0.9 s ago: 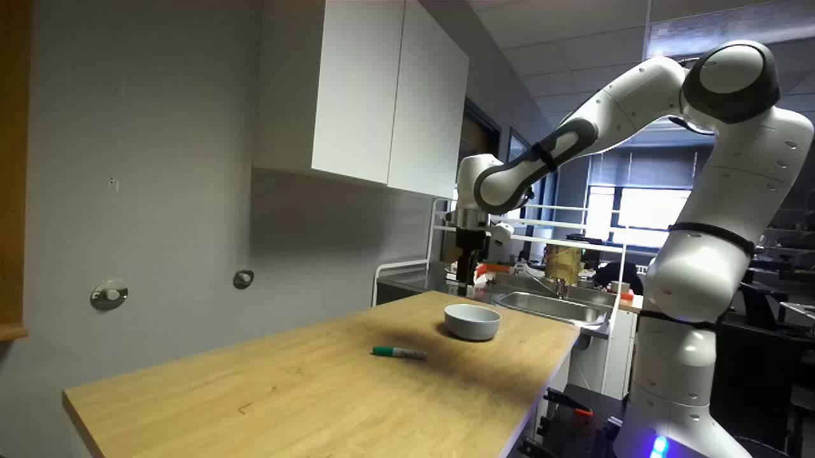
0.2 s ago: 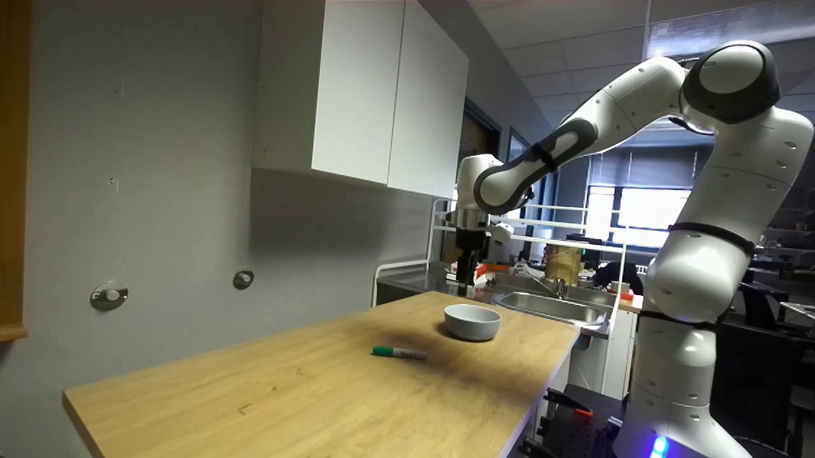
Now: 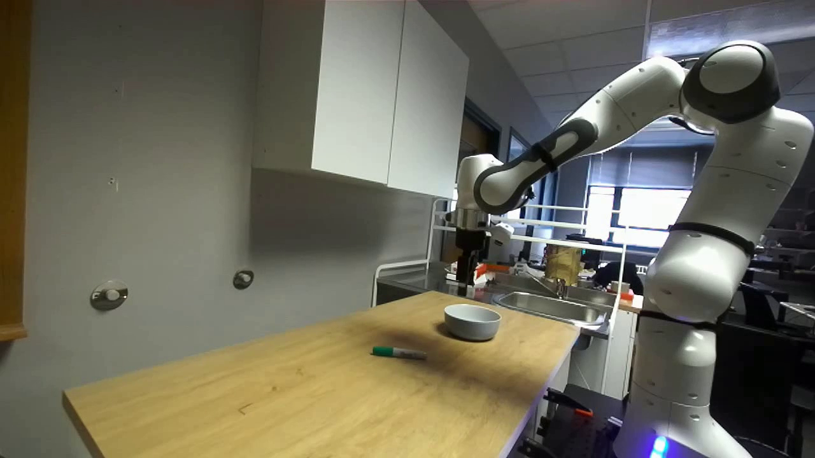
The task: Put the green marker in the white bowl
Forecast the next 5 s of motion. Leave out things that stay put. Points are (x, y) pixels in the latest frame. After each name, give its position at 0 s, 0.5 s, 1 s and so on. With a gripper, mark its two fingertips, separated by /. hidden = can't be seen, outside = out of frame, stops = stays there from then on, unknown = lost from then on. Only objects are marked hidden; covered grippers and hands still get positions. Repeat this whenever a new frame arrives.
green marker: (399, 352) (399, 352) (399, 352) (399, 352) (399, 352) (398, 351) (401, 340) (414, 321) (437, 311) (454, 302) (457, 298)
gripper: (468, 284)/(462, 294) (460, 284)/(454, 295) (430, 292)/(426, 302) (407, 315)/(406, 325) (400, 344)/(399, 353) (398, 351)/(398, 355) (395, 341)/(395, 343) (413, 313)/(413, 315) (443, 303)/(442, 304) (452, 298)/(450, 299) (456, 293)/(454, 295)

